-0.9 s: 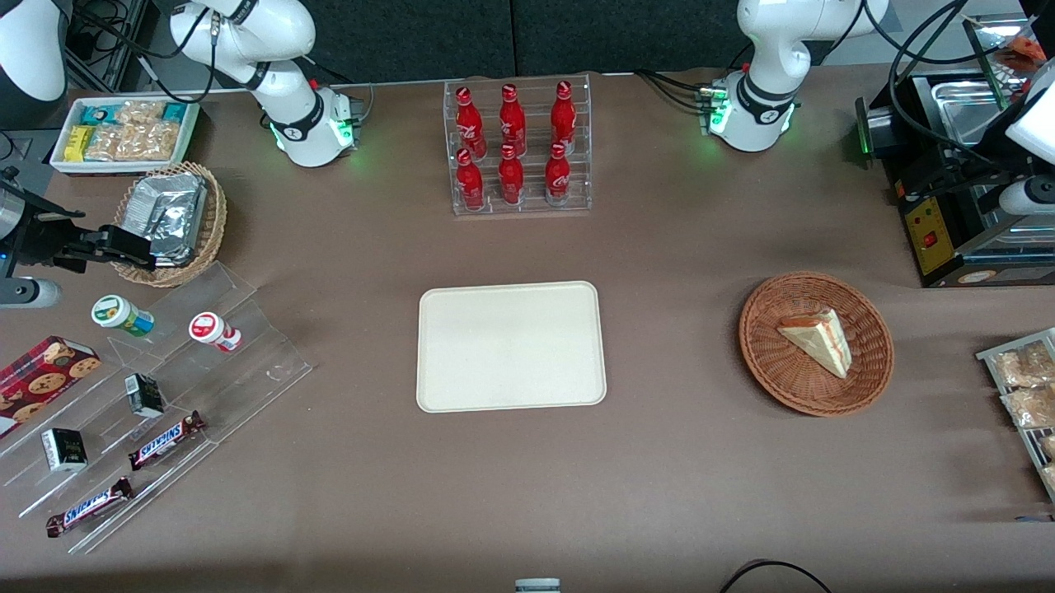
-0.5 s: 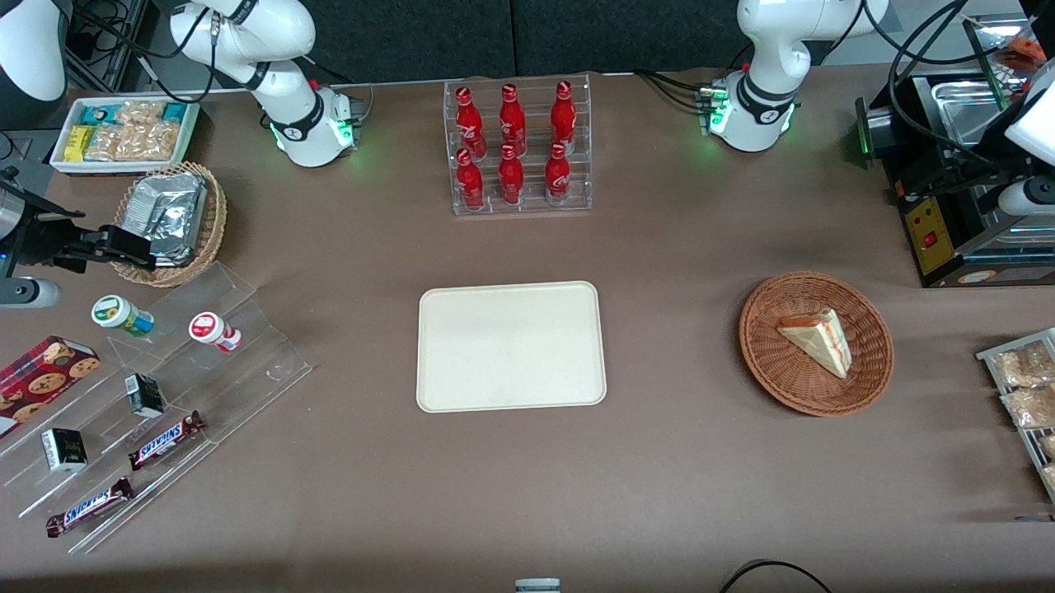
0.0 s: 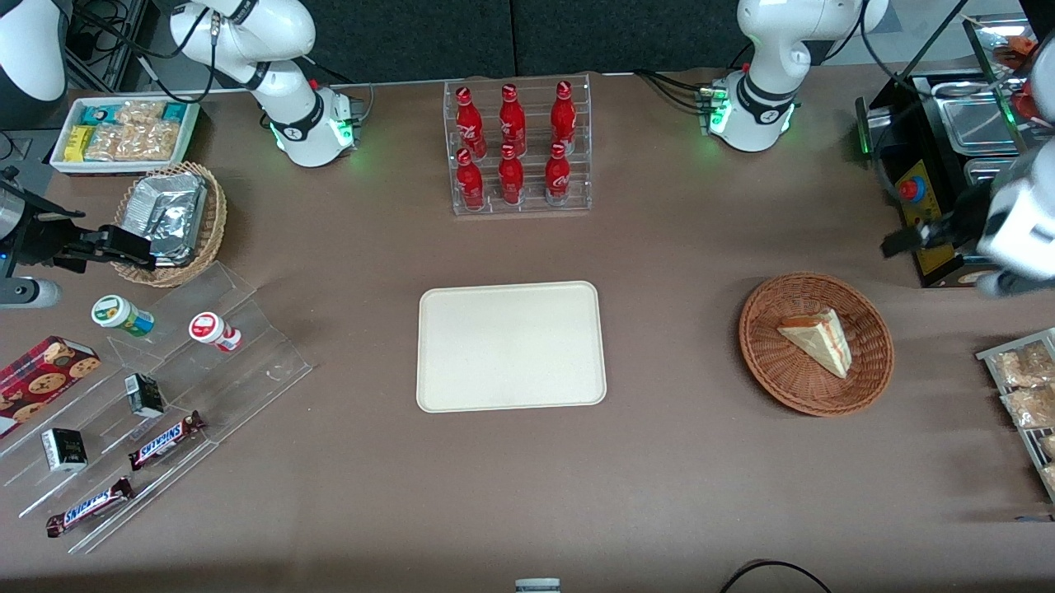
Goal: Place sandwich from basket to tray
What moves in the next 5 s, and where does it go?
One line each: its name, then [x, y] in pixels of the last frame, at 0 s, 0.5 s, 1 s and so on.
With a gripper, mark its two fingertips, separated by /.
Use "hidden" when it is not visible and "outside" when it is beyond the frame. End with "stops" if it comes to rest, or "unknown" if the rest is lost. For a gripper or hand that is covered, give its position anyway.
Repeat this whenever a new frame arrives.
wedge sandwich: [819, 339] [819, 339] [819, 339] [820, 340] [824, 345] [825, 349] [754, 333] [680, 317] [591, 310] [520, 327] [516, 345]
gripper: [887, 251]/[947, 235] [842, 316]/[880, 285] [823, 334]/[853, 302] [812, 349]/[841, 318] [807, 352]/[829, 327] [823, 346]/[831, 338] [789, 332]/[797, 327] [677, 303]/[687, 300] [578, 284]/[587, 284] [516, 309]/[525, 309] [515, 339]/[523, 339]

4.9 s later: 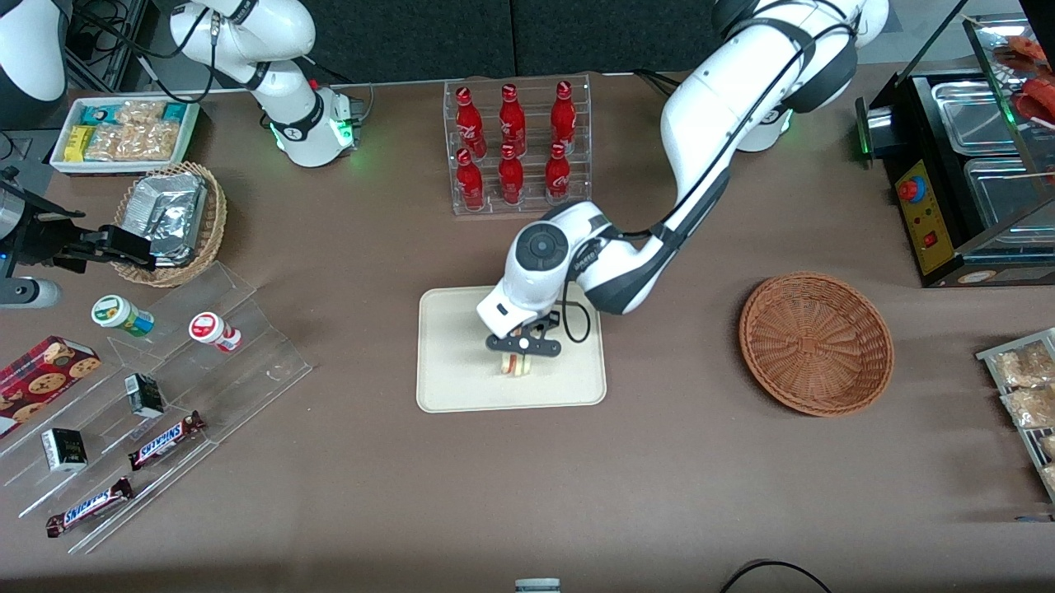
gripper: [516, 331]/[524, 332] [516, 344]/[524, 344] [497, 348]/[535, 345] [541, 356]/[590, 346] [632, 337]/[683, 333] [755, 306]/[807, 306] [831, 257]/[888, 253] [887, 232]/[952, 228] [876, 233]/[941, 232] [884, 236]/[948, 235] [885, 228]/[954, 227]

